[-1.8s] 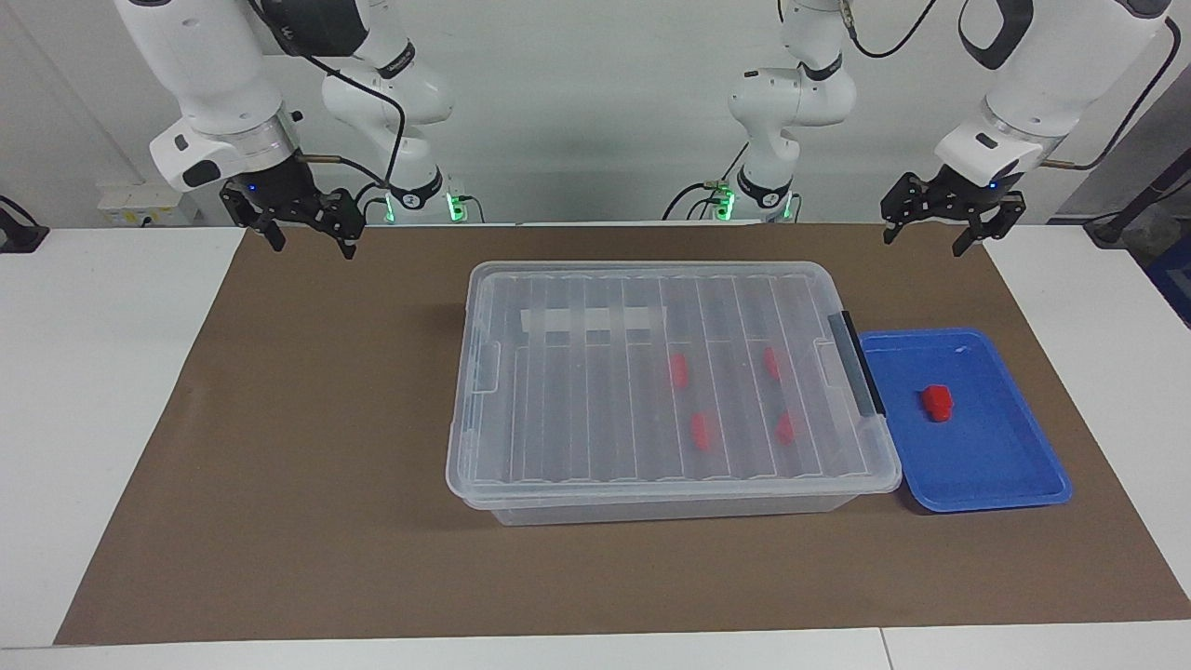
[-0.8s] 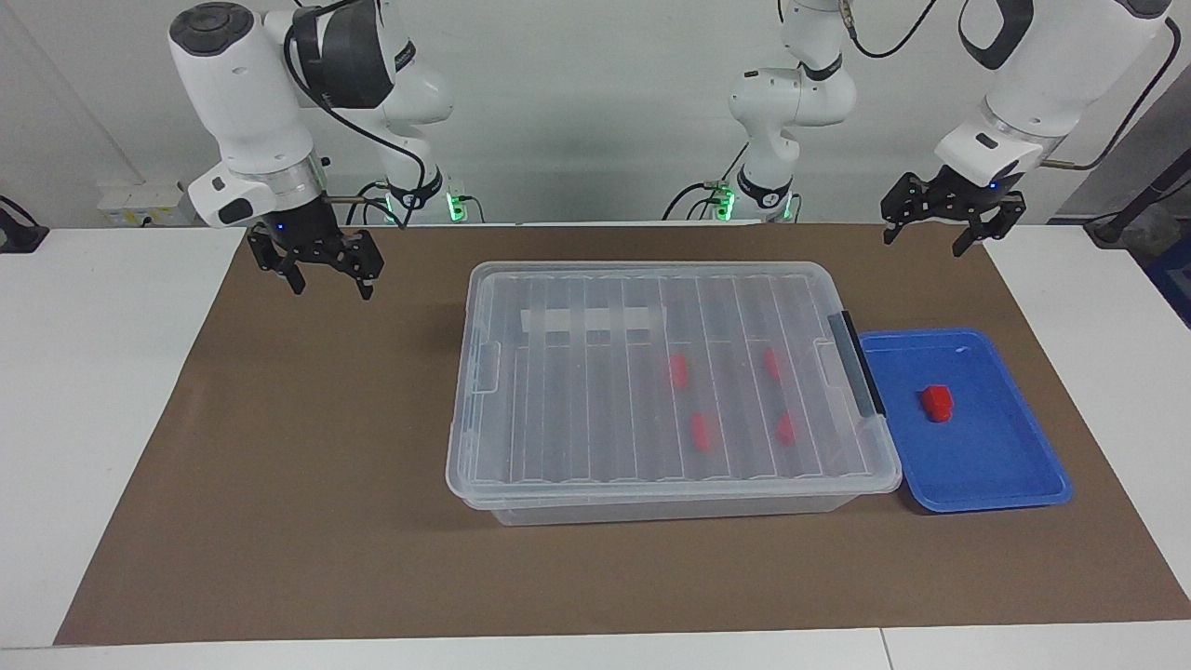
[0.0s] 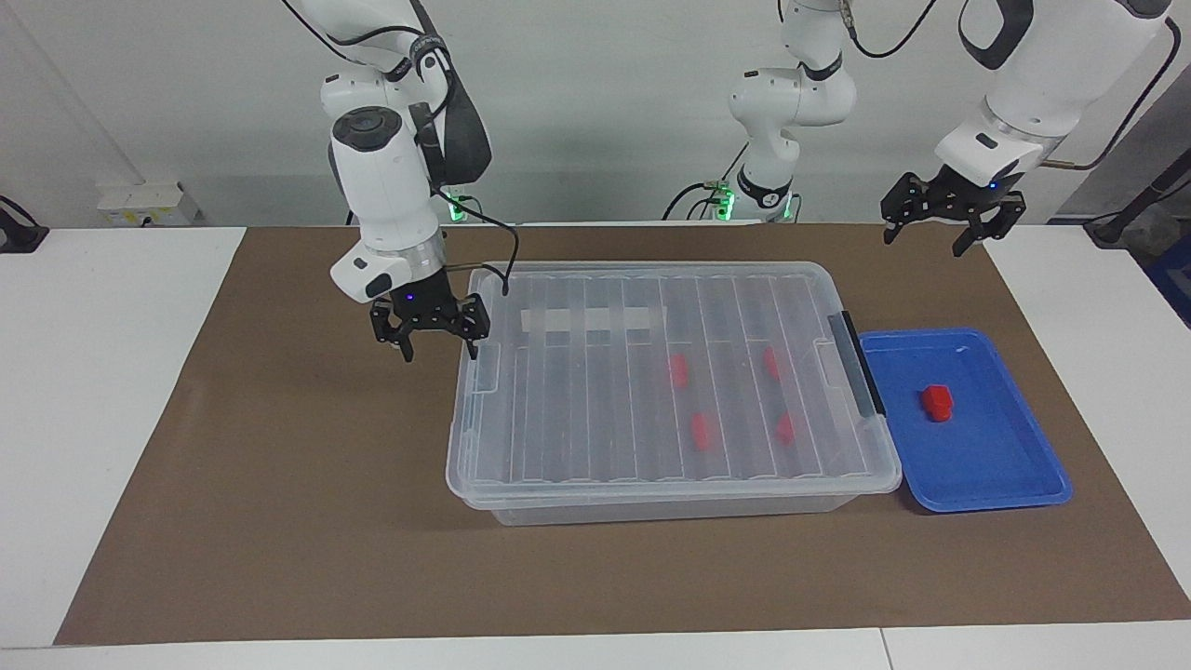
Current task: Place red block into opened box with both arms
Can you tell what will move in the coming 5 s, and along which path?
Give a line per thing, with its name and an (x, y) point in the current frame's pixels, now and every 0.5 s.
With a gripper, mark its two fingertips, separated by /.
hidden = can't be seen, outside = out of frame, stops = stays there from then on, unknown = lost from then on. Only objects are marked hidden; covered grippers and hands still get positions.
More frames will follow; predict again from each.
clear ribbed plastic lid: (661, 370) (647, 371) (631, 372) (597, 372) (538, 372) (516, 372) stops
robot's left gripper: (892, 239)/(957, 249) (892, 239)/(957, 249) (892, 239)/(957, 249) (892, 239)/(957, 249) (904, 238)/(967, 247) (954, 261)/(1015, 263) (955, 340)/(1014, 341) (935, 370)/(992, 374) (933, 397)/(987, 401) (923, 400)/(975, 402) (927, 403)/(965, 404)
robot's right gripper: (414, 359)/(474, 356) (414, 350)/(471, 349) (388, 346)/(446, 345) (346, 347)/(405, 342) (301, 351)/(362, 339) (284, 352)/(344, 338) (275, 353)/(336, 337) (291, 338)/(353, 331) (313, 310)/(376, 312) (289, 275)/(357, 280) (282, 267)/(350, 273)

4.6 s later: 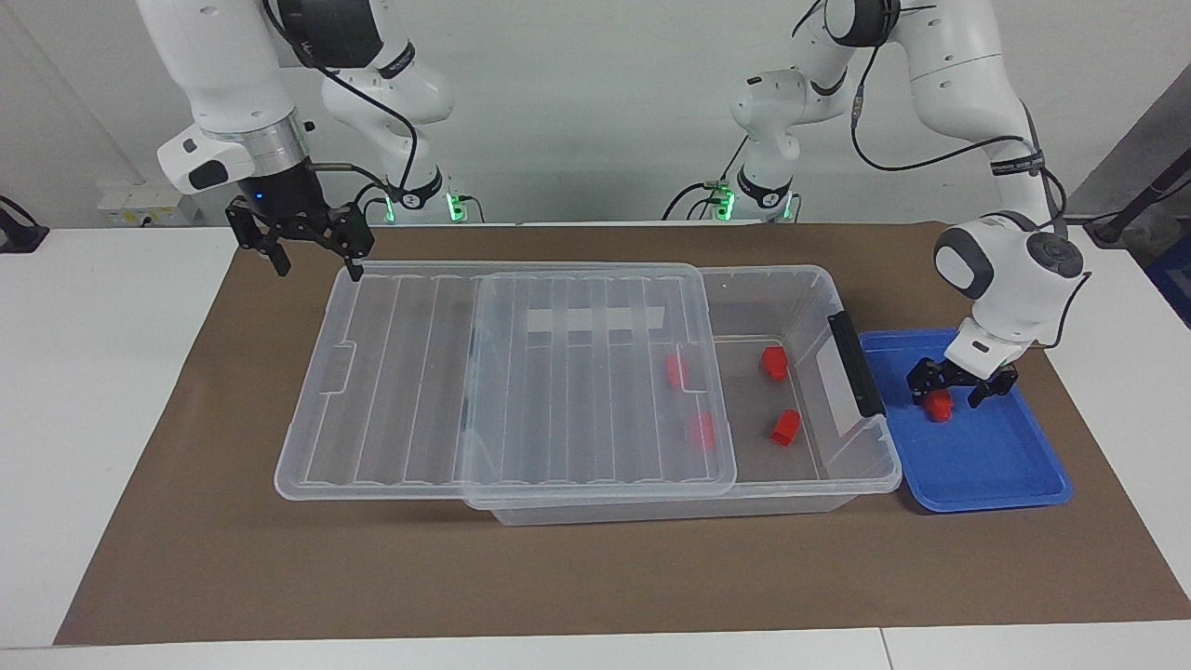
red block: (938, 402) (941, 403) (955, 392) (955, 348) (851, 357) (791, 385) (767, 382) (757, 384) (745, 389) stops
robot's left gripper: (922, 400)/(974, 402) (932, 405)/(957, 406) (939, 400)/(958, 400) (950, 341)/(970, 339) (833, 355)/(852, 348) (773, 391)/(790, 385) (757, 385)/(774, 380) (749, 390)/(765, 385) (735, 399)/(752, 394) (729, 401)/(763, 391) (746, 392)/(793, 374)
robot's right gripper: (287, 270)/(354, 275) (282, 271)/(349, 277) (282, 271)/(349, 278) (281, 258)/(348, 265) (275, 255)/(341, 263) (273, 254)/(339, 262) (257, 278)/(321, 287) (230, 311)/(286, 323) (230, 340)/(239, 342) (238, 357)/(239, 357) (262, 356)/(262, 356)

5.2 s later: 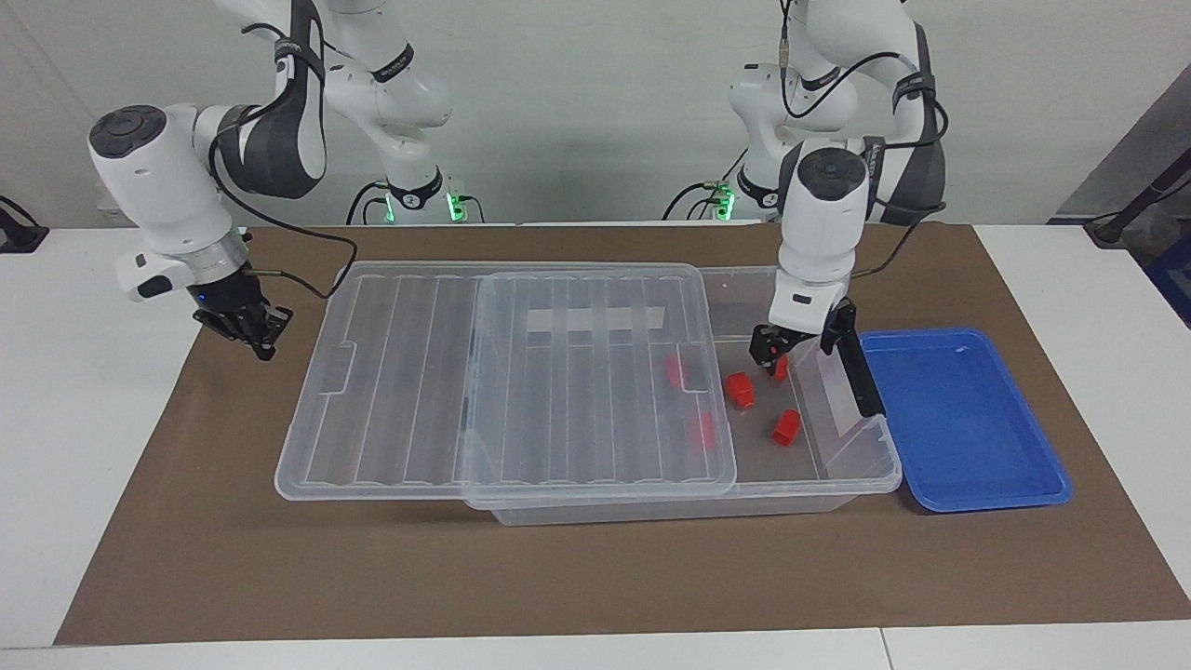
clear ribbed plastic lid: (506, 372) (513, 372) (550, 372) (603, 372) (634, 372) (644, 372) (650, 372) stops
robot's left gripper: (780, 369)/(831, 350) (897, 295)/(956, 284) (904, 280)/(964, 271) (908, 257)/(969, 248) (897, 257)/(957, 250) (910, 257)/(969, 249) stops
robot's right gripper: (268, 355)/(269, 356) (309, 358)/(310, 358) (350, 356)/(350, 356) (406, 349)/(406, 349) (432, 344)/(433, 343) (443, 340)/(443, 340) (450, 338)/(450, 338) (455, 337)/(456, 337) (459, 336)/(459, 336) (427, 333)/(427, 333) (356, 312)/(387, 311)

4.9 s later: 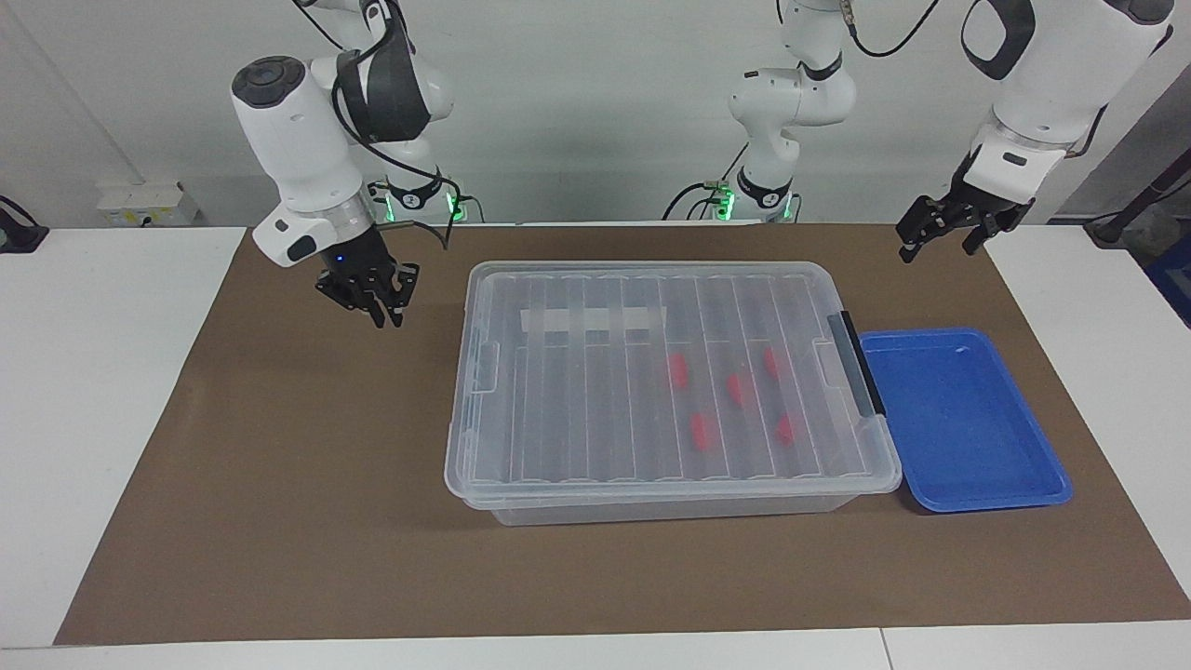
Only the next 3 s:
robot's right gripper: (377, 321)/(395, 320) (317, 287)/(378, 287) (280, 255)/(344, 258) (259, 232)/(327, 237) (257, 234)/(326, 240) (264, 239)/(332, 243) (266, 238)/(334, 243)

